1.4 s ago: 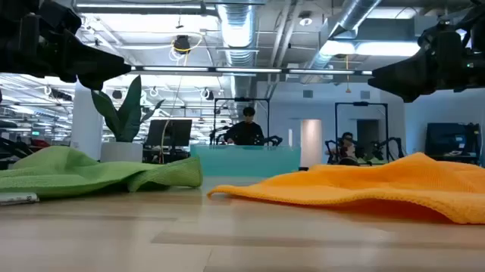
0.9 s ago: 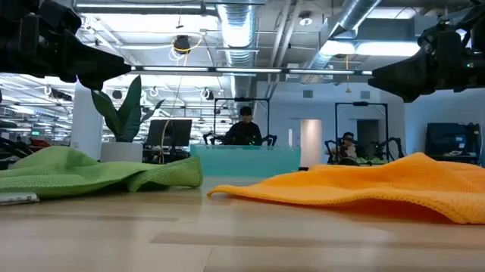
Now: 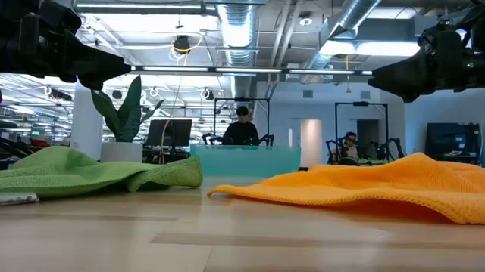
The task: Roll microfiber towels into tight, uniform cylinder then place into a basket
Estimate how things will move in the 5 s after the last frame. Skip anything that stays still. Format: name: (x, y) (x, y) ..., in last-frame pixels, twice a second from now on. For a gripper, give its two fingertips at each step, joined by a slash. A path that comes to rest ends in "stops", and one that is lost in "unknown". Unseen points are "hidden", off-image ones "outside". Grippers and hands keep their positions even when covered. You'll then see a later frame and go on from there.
robot's left gripper: (130, 69)/(123, 63) (130, 69)/(123, 63) (130, 69)/(123, 63) (130, 69)/(123, 63) (130, 69)/(123, 63) (130, 69)/(123, 63) (130, 69)/(123, 63) (130, 69)/(123, 62) (130, 70)/(123, 61) (133, 72)/(124, 56) (128, 29)/(108, 1)

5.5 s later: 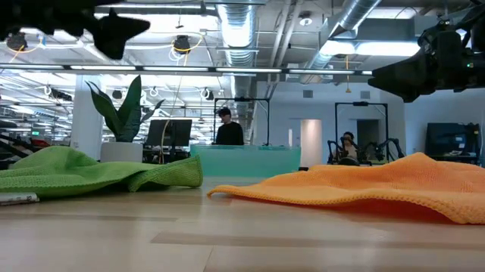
green microfiber towel: (85, 174) (85, 174) (85, 174) (85, 174) (85, 174) (85, 174) (83, 171) (78, 144) (75, 131) (70, 144) (64, 157)
robot's left gripper: (151, 18)/outside (139, 39)/(105, 13) (76, 91)/(14, 70) (32, 140)/outside (7, 178)/outside outside outside outside outside outside outside
robot's right gripper: (372, 74)/(368, 83) (372, 74)/(368, 83) (372, 74)/(368, 83) (372, 74)/(368, 83) (372, 74)/(368, 83) (372, 74)/(368, 83) (372, 75)/(368, 81) (372, 76)/(368, 82) (372, 69)/(368, 82) (379, 37)/(371, 56) outside/(380, 15)

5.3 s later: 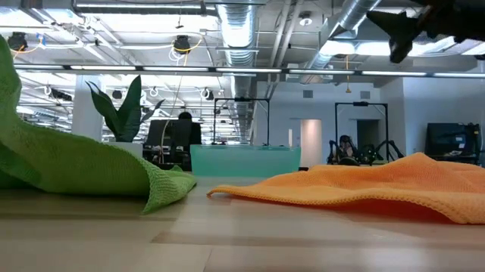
green microfiber towel: (64, 157) (64, 157) (64, 157) (61, 147) (61, 133) (67, 127) (80, 128) (89, 131) (95, 134) (99, 133) (99, 131)
robot's left gripper: outside outside outside outside (47, 41)/(47, 41) (81, 38)/(81, 38) (121, 38)/(121, 38) (135, 45)/(135, 46) (138, 49)/(138, 50) (138, 48)/(138, 48) (127, 53)/(127, 53)
robot's right gripper: outside/(366, 13) outside/(345, 27) (342, 6)/(318, 37) (251, 4)/(240, 33) (156, 60)/(166, 78) (124, 78)/(142, 97) (133, 98)/(153, 116) (132, 94)/(154, 118) (136, 160)/(161, 170) (157, 181)/(180, 187) (185, 183)/(189, 183)

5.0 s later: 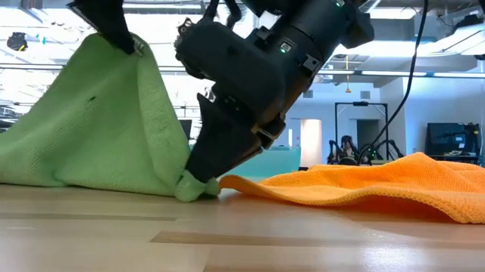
green microfiber towel: (99, 131) (109, 122) (127, 101) (169, 89) (219, 87) (221, 87) (188, 90) (191, 84) (199, 78) (178, 89) (170, 100)
orange microfiber towel: (380, 187) (380, 182) (371, 155) (368, 155) (372, 176) (375, 181) (365, 185) (365, 187) stops
robot's left gripper: (127, 53)/(127, 53) (86, 61)/(86, 61) outside outside outside outside outside outside outside (80, 16)/(80, 16) (9, 14)/(8, 14)
robot's right gripper: (185, 183)/(189, 183) (224, 114)/(224, 114) (254, 23)/(252, 25) (283, 20)/(283, 20) (288, 18)/(288, 18) (309, 13)/(308, 15) (288, 24)/(287, 25) (267, 22)/(268, 21) (273, 13)/(273, 14) (295, 13)/(294, 15) (336, 29)/(334, 32)

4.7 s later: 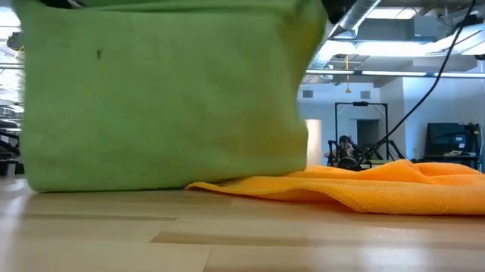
green microfiber towel: (167, 92) (171, 106) (176, 119) (167, 138) (180, 139) (174, 132) (178, 141) (180, 150) (163, 113) (171, 112) (181, 140)
orange microfiber towel: (365, 188) (371, 189) (377, 190) stops
robot's left gripper: (53, 11)/(53, 11) outside (4, 15)/(4, 15) (85, 63)/(85, 63) (93, 101)/(93, 101) outside (77, 97)/(77, 97) (60, 105)/(60, 105) (31, 13)/(31, 13) (44, 17)/(44, 17) (76, 83)/(76, 83)
robot's right gripper: (310, 12)/(308, 15) (390, 29)/(385, 33) (400, 78)/(395, 80) (322, 127)/(320, 127) (310, 133)/(310, 133) (343, 75)/(341, 76) (307, 106)/(306, 106) (305, 112)/(305, 112) (356, 91)/(353, 92) (341, 72)/(340, 73) (326, 102)/(325, 102)

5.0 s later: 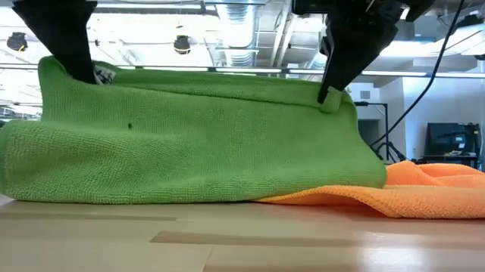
green microfiber towel: (182, 142) (185, 149) (188, 154) (191, 157) (190, 157) (180, 168) (180, 175) (180, 178) (178, 178) (142, 178) (123, 177)
robot's left gripper: (78, 84)/(78, 84) (94, 91)/(94, 91) (91, 124)/(91, 124) (88, 122)/(88, 125) (66, 112)/(66, 120) (68, 109)/(67, 117) (78, 111)/(77, 118) (96, 134)/(95, 139) (158, 177)/(161, 179) (102, 194)/(97, 201) (89, 140)/(81, 147)
robot's right gripper: (325, 101)/(324, 102) (309, 111)/(309, 111) (302, 119)/(302, 119) (296, 121)/(297, 121) (285, 123)/(286, 123) (282, 126)/(285, 127) (297, 121)/(300, 120) (350, 119)/(347, 120) (368, 181)/(365, 179) (353, 188)/(357, 185) (361, 167)/(366, 164)

